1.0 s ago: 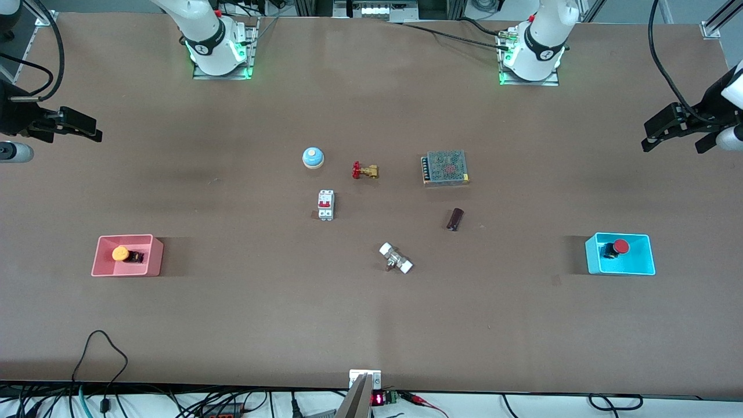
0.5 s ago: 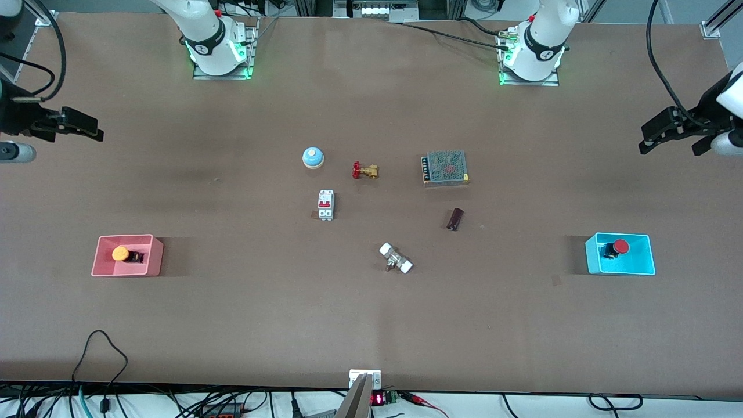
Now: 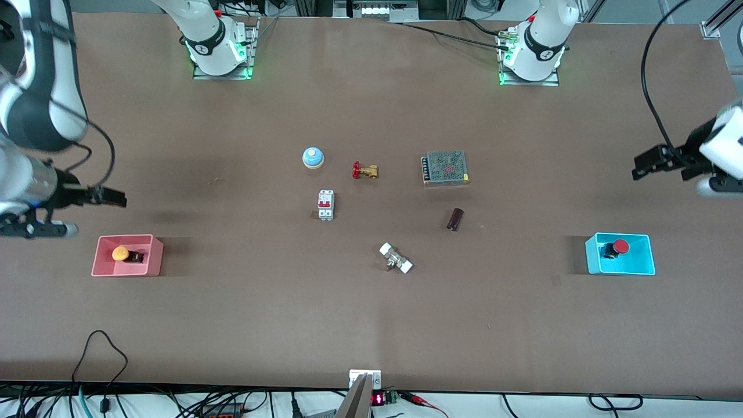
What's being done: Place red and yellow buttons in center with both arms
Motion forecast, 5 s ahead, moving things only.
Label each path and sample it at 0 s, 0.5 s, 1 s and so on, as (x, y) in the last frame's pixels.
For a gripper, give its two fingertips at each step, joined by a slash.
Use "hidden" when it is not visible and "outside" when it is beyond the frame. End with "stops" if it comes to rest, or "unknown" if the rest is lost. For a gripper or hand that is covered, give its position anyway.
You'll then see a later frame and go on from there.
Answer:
yellow push button: (127, 254) (127, 254) (127, 254) (127, 254) (127, 254) (126, 254) (124, 256) (116, 254) (168, 250) (255, 237) (268, 235)
red push button: (616, 248) (616, 248) (616, 248) (616, 248) (616, 248) (617, 249) (625, 254) (632, 252) (589, 242) (540, 235) (526, 230)
robot's left gripper: (635, 175)/(680, 176) (648, 207)/(689, 208) (630, 235)/(667, 238) (617, 244)/(651, 246) (609, 243)/(641, 246) (612, 244)/(632, 245) (620, 249)/(634, 250) (628, 247)/(644, 248) (584, 237)/(599, 236) (536, 229)/(550, 228) (522, 226)/(536, 224)
robot's right gripper: (82, 200)/(121, 202) (91, 242)/(128, 241) (100, 253)/(136, 250) (103, 254)/(138, 252) (108, 253)/(141, 251) (115, 253)/(139, 251) (120, 254)/(134, 253) (112, 252)/(127, 250) (163, 246)/(179, 243) (250, 234)/(264, 232) (258, 231)/(272, 231)

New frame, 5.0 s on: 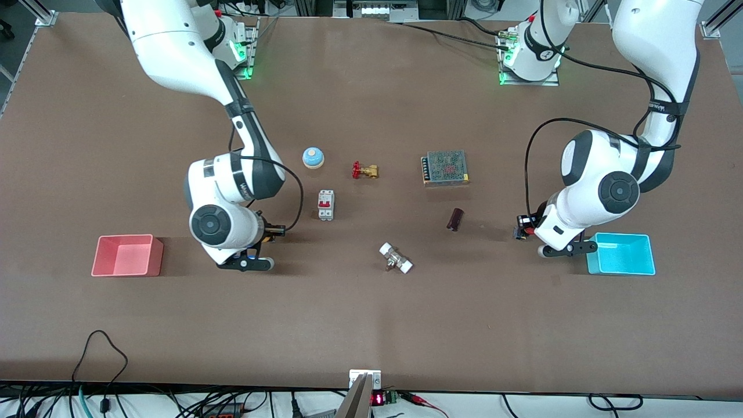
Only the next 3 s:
robot's left gripper: (522, 226)/(535, 224) (518, 224)/(531, 222) (512, 227)/(530, 225) (531, 234)/(561, 230) (565, 221)/(601, 216) (601, 203)/(641, 201) (636, 171)/(681, 171)
robot's right gripper: (259, 231)/(273, 231) (264, 231)/(277, 232) (249, 236)/(281, 238) (200, 228)/(237, 233) (129, 203)/(170, 208) (53, 188)/(97, 191) (55, 176)/(99, 177)

